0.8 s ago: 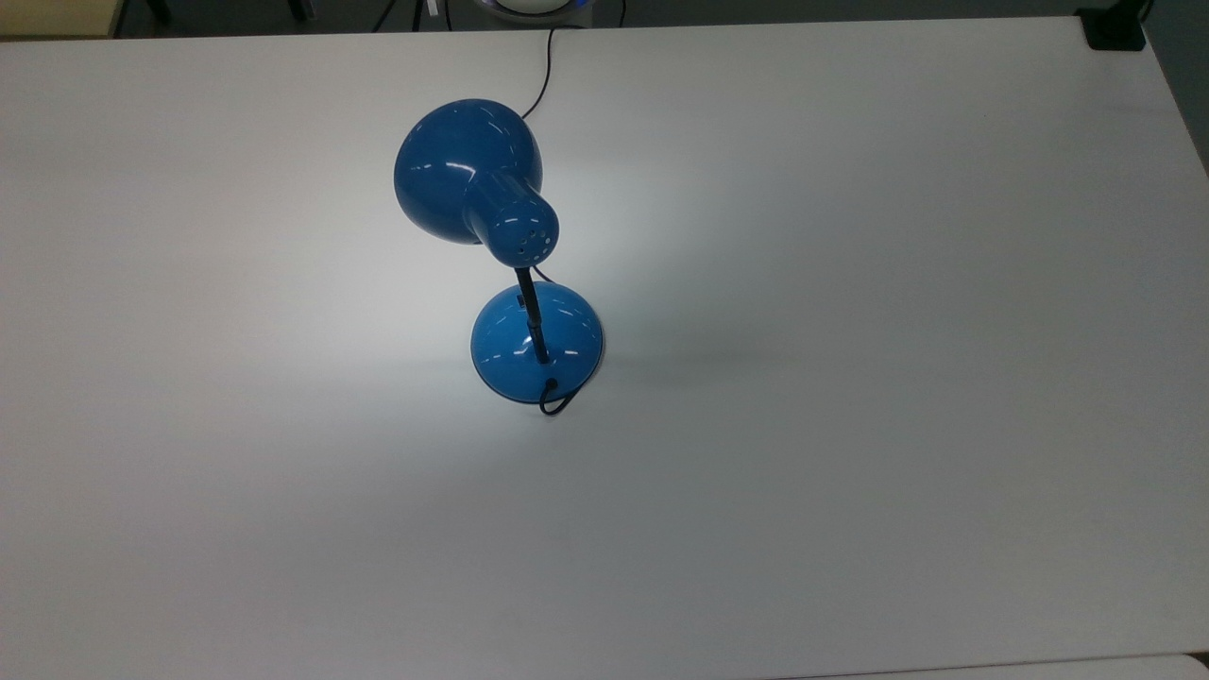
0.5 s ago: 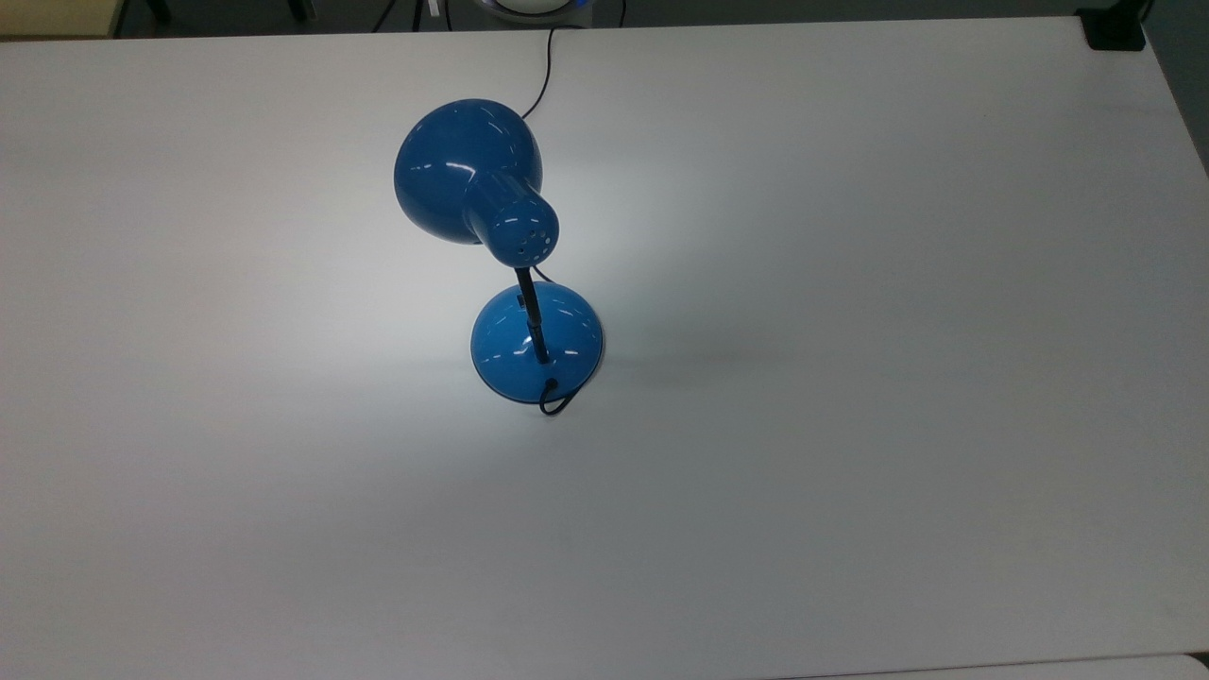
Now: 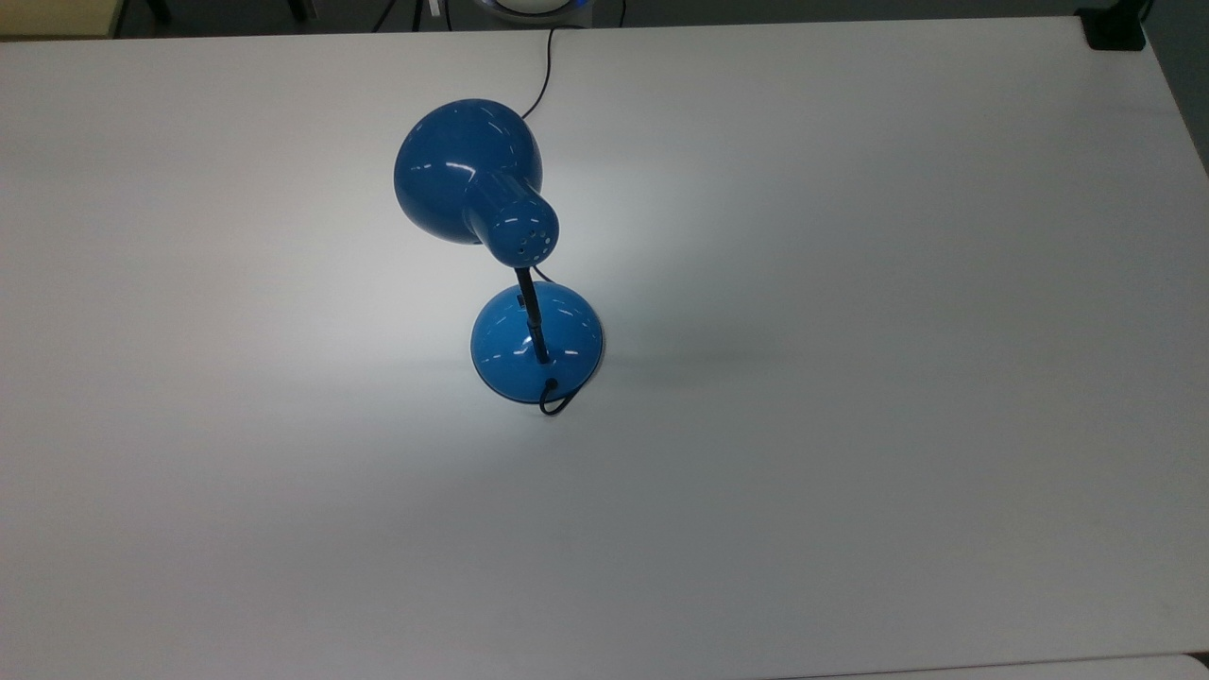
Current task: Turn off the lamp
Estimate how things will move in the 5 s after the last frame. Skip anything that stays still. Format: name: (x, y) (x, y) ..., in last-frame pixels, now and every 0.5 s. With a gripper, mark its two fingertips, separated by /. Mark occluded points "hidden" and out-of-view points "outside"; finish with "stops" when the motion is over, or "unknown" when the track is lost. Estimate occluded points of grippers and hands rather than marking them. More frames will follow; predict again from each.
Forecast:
black two-finger robot gripper: outside outside (345, 79)/(451, 50) (390, 149)/(468, 123) (474, 240)/(520, 222) (504, 280)/(527, 271) (514, 294)/(528, 289) (523, 295)/(533, 291) (525, 263)/(535, 259) (478, 166)/(509, 160) (390, 64)/(474, 60)

